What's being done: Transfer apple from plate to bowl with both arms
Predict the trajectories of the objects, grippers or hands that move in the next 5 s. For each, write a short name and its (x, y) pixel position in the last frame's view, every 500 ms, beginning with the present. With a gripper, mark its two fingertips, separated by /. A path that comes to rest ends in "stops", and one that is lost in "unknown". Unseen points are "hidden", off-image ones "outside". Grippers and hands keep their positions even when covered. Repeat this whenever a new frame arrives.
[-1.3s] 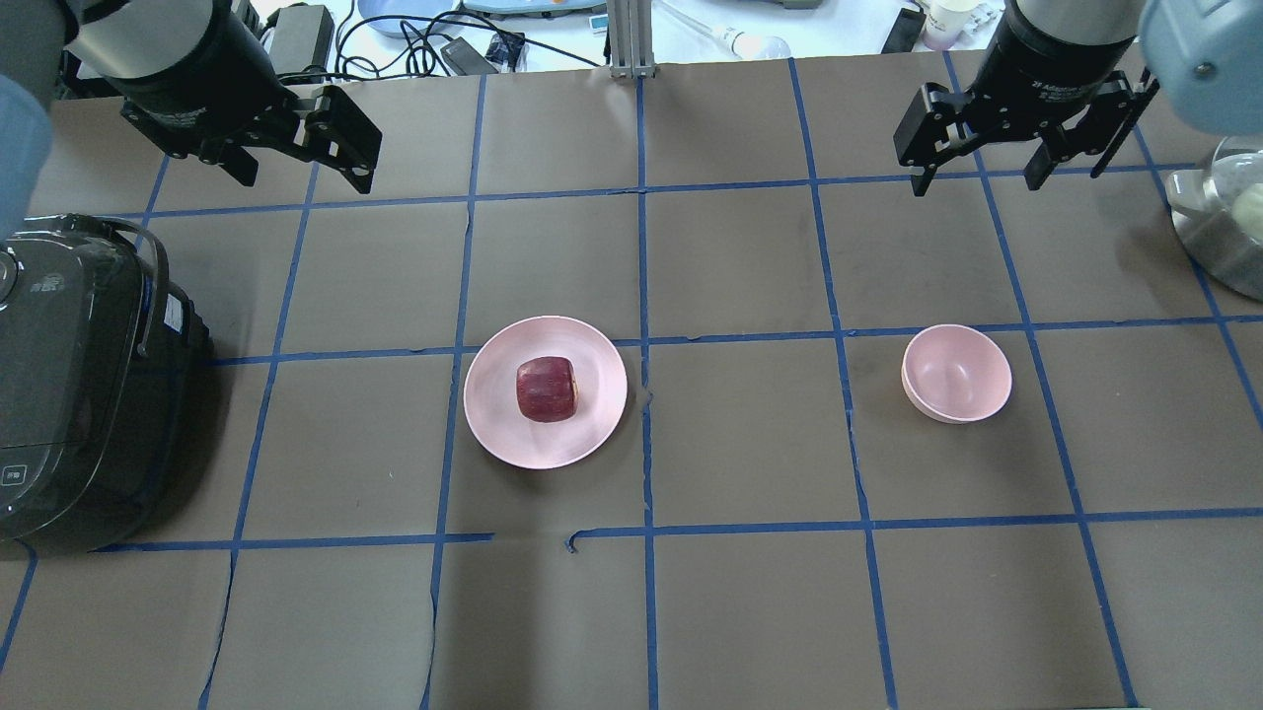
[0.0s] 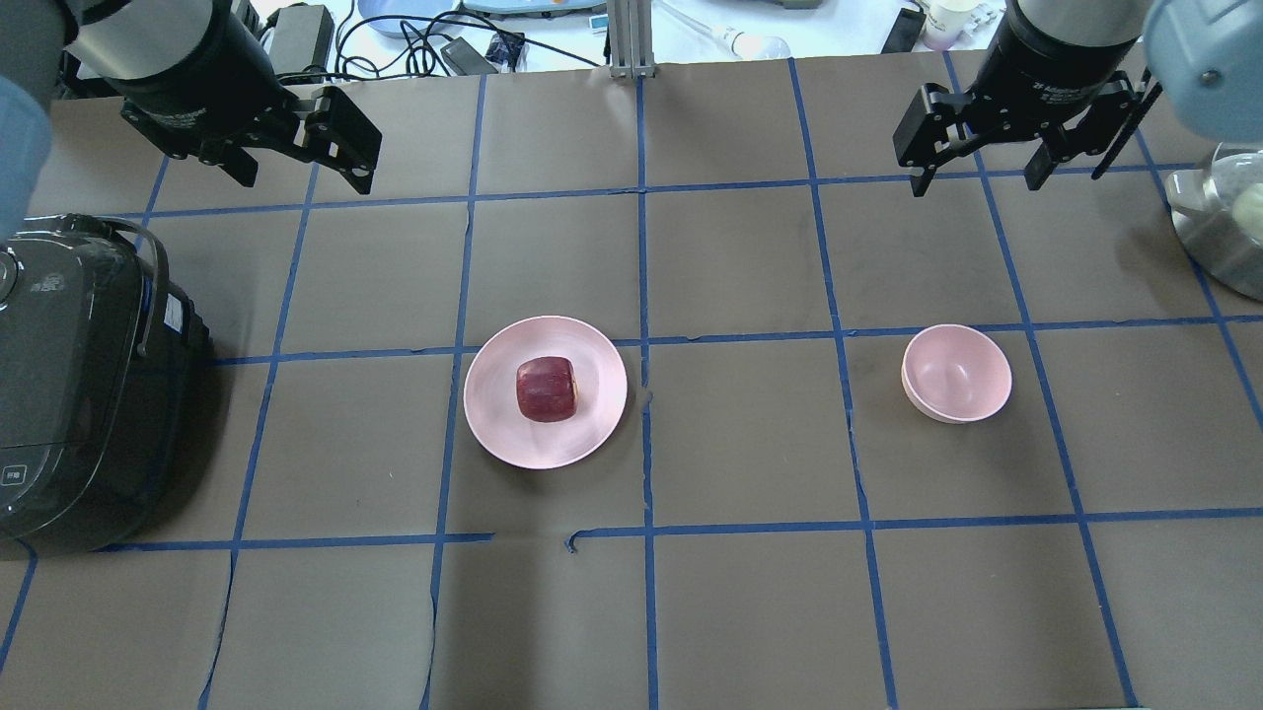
red apple: (547, 389) (547, 389) (547, 389) (547, 389) (547, 389) (547, 389) (547, 389) (547, 389) (547, 389) (547, 385) (548, 338)
small pink bowl: (955, 373) (955, 373) (955, 373) (955, 373) (955, 373) (955, 373) (955, 373) (955, 373) (955, 373) (951, 372) (898, 364)
robot's left gripper: (259, 178)/(365, 184) (259, 178)/(364, 184) (259, 180)/(365, 186) (259, 180)/(365, 187) (276, 184)/(379, 191) (358, 216)/(452, 220) (462, 281)/(545, 271) (497, 361)/(572, 349) (506, 390)/(578, 377) (518, 393)/(575, 383) (522, 339)/(578, 329)
robot's right gripper: (920, 187)/(1026, 182) (922, 182)/(1028, 177) (924, 179)/(1031, 175) (921, 182)/(1028, 177) (926, 183)/(1032, 178) (943, 182)/(1044, 179) (950, 248)/(1040, 248) (971, 314)/(1051, 311) (960, 360)/(1035, 359) (957, 384)/(1024, 384) (980, 392)/(993, 392)

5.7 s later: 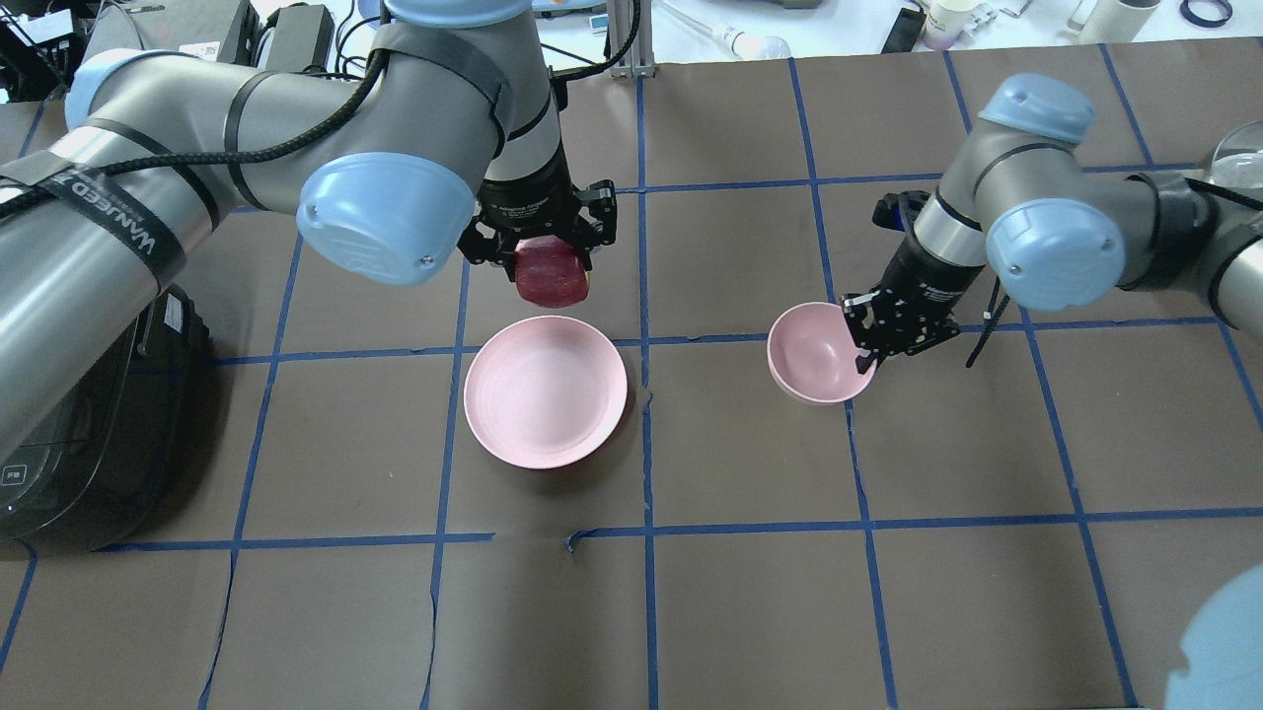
red apple: (551, 270) (569, 281) (605, 295) (678, 325) (708, 346) (725, 368) (735, 391) stops
small pink bowl: (821, 353) (779, 377) (740, 396) stops
robot's left gripper: (518, 274)/(583, 263) (524, 281)/(588, 269) (574, 307)/(632, 278) (648, 343)/(698, 305) (679, 362)/(727, 324) (703, 388)/(747, 354) (710, 406)/(754, 374) (702, 414)/(756, 375) (686, 378)/(754, 342) (618, 317)/(705, 298) (499, 238)/(601, 237)
robot's right gripper: (863, 368)/(867, 368) (810, 395)/(814, 396) (782, 411)/(786, 411) (771, 377)/(813, 385) (880, 276)/(960, 286) (943, 180)/(1036, 189) (920, 160)/(1019, 167) (881, 170)/(981, 170) (895, 183)/(996, 180) (916, 194)/(1021, 187) (911, 199)/(1017, 193)

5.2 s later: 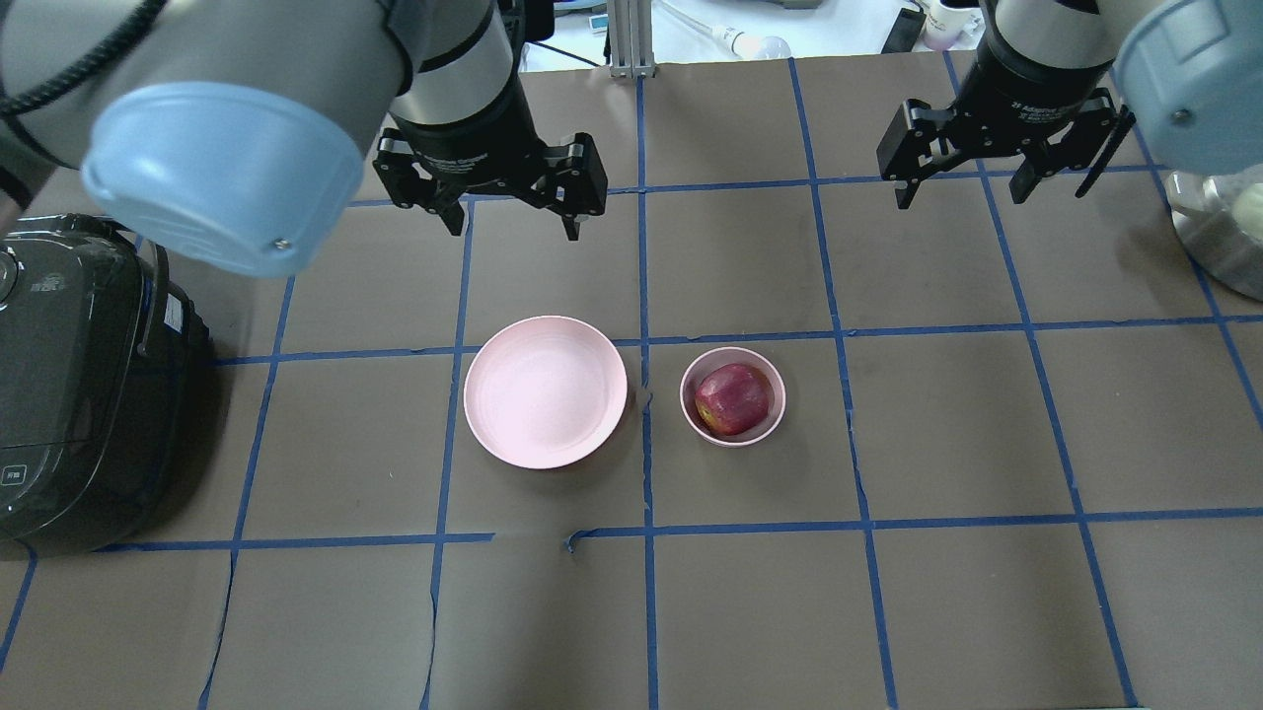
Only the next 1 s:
robot's left gripper: (463, 226)/(569, 229) (353, 208)/(460, 217) (311, 224)/(415, 232)
robot's right gripper: (905, 199)/(1011, 195) (909, 205)/(1015, 200) (930, 219)/(1039, 211)

